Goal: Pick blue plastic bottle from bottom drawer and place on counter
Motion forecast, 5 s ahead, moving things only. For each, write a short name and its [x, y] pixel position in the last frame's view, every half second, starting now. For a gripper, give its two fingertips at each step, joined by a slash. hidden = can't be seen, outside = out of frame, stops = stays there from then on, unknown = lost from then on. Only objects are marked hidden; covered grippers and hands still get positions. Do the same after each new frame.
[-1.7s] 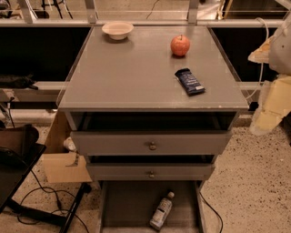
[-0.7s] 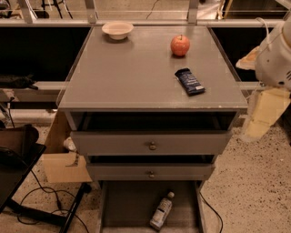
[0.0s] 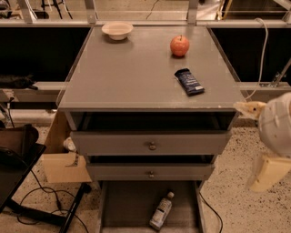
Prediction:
robot gripper: [234, 106]/[253, 189] [216, 156]/[246, 222] [202, 177]/[233, 231] [190, 182]/[218, 231] [178, 187]/[203, 231] [170, 185]/[194, 229] [165, 184]/[190, 224] [160, 188]/[187, 224] [154, 196]/[183, 227] [149, 204]/[179, 229] [147, 208]/[172, 225]

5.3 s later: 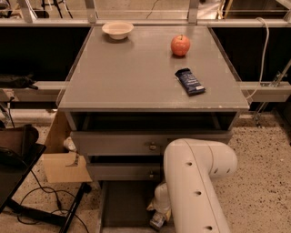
clear plastic bottle with blue label: [162, 211] [159, 210] [159, 210] [162, 204] [174, 205] [189, 216] [205, 231] [179, 215] [161, 192] [159, 179] [154, 172]
robot gripper: [147, 209]/[168, 221] [149, 212]/[165, 219] [149, 213]/[165, 220] [152, 205]/[168, 214] [163, 206]/[179, 217] [177, 218]/[196, 225] [192, 231]/[212, 231] [163, 221]/[184, 229] [145, 194]/[165, 206] [143, 181]/[163, 193] [137, 173]/[158, 186]

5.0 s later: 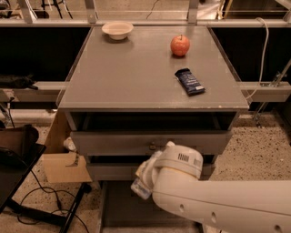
clear plastic bottle with blue label: [154, 172] [148, 139] [142, 107] [137, 82] [132, 72] [132, 69] [131, 68] [127, 69] [122, 70] stops
robot gripper: [137, 173]/[158, 186] [130, 140]/[155, 153] [124, 107]/[151, 120] [119, 82]/[147, 95] [117, 73]/[141, 83] [118, 67]/[140, 78] [118, 65]/[139, 77] [110, 59]/[143, 79] [103, 53]/[148, 81] [110, 41]/[160, 73] [116, 29]/[172, 65]

